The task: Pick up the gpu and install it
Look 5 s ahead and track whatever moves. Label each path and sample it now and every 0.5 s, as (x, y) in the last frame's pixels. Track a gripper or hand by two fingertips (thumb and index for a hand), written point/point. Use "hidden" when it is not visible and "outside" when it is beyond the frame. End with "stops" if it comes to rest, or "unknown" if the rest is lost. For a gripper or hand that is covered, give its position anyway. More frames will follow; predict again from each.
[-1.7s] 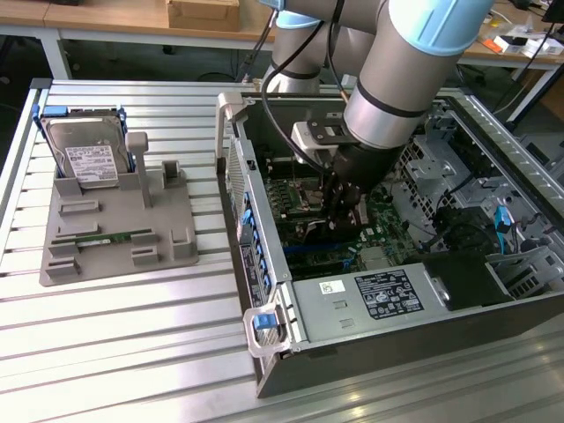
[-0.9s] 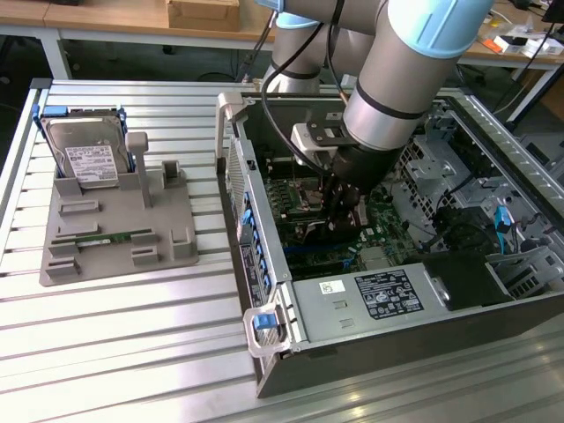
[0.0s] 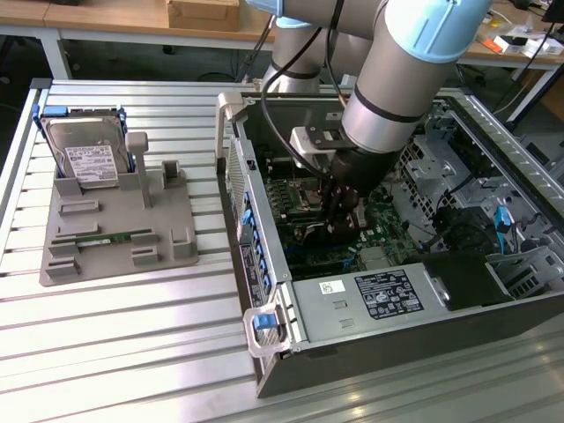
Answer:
gripper: (321, 229)/(324, 238) (319, 222)/(327, 243) (324, 203)/(333, 226) (332, 208)/(332, 209) (355, 206)/(356, 206) (361, 200)/(362, 200) (361, 200)/(362, 200) (360, 200)/(360, 200) (334, 208)/(334, 209) (320, 215)/(320, 215) (313, 219)/(314, 219)

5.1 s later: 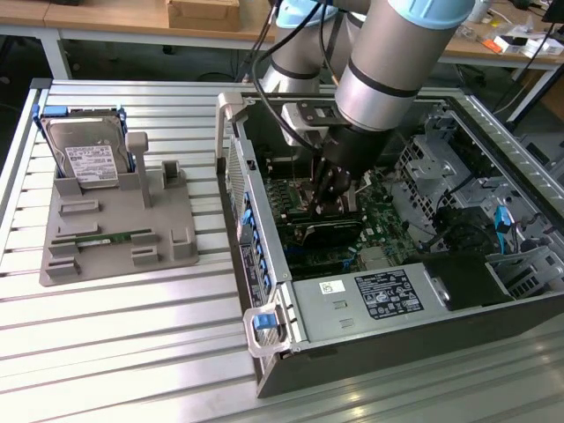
human hand: outside outside outside outside outside outside (539, 146)/(529, 142) (517, 135)/(509, 131) (511, 134)/(502, 129) stops
gripper: (313, 219)/(313, 220) (311, 220)/(312, 220) (311, 220)/(311, 221) (311, 220)/(311, 221) (306, 222)/(306, 222) (306, 226)/(306, 226) (304, 226)/(305, 226) (304, 226)/(304, 227) stops

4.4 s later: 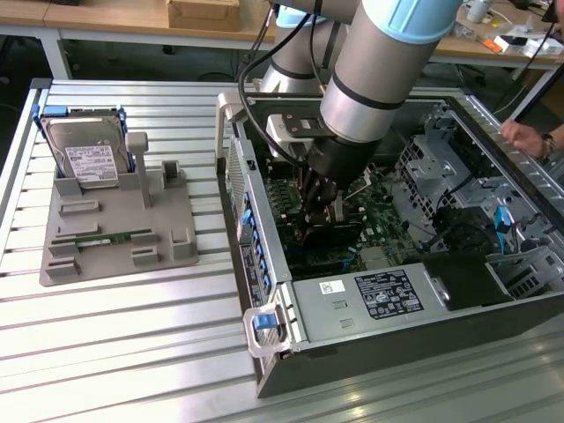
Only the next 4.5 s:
gripper: (304, 227)/(304, 227) (303, 230)/(303, 230) (302, 231)/(302, 232) (307, 219)/(307, 219) (320, 205)/(320, 205) (348, 202)/(348, 203) (354, 197)/(354, 197) stops

